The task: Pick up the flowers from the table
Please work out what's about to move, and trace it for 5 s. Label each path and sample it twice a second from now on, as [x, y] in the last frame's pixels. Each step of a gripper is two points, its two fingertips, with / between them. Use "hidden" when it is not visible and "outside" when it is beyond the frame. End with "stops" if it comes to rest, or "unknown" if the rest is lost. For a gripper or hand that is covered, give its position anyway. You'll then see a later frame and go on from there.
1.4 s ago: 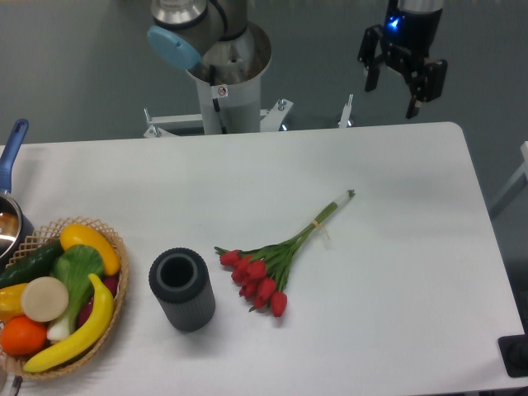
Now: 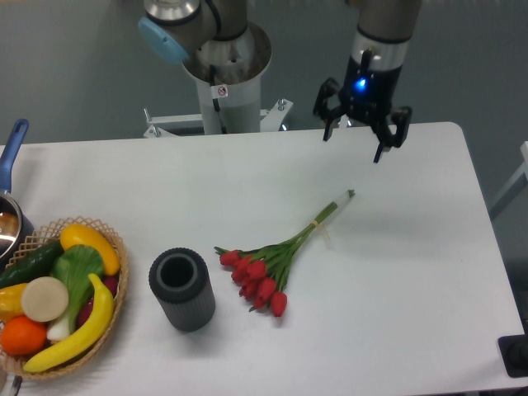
gripper: [377, 158]/[330, 139] [356, 190]/[309, 171] [339, 216]/[297, 196] [339, 237]/[305, 210] [331, 245]/[299, 217] [323, 246]/[292, 218] [318, 249]/[291, 223] [313, 246]/[296, 230] [310, 241]/[300, 232] [307, 237]/[303, 233] [308, 236]/[305, 233]

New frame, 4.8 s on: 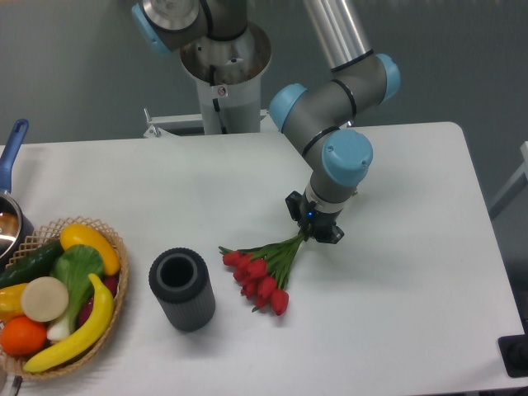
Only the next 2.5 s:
red tulip bouquet: [280, 255] [282, 254] [286, 251] [317, 215] [347, 179] [370, 151]
gripper: [308, 236]/[304, 233] [307, 236]/[303, 233] [315, 230]/[311, 227] [326, 210]/[320, 207] [357, 177]/[350, 174] [364, 171]/[357, 169]

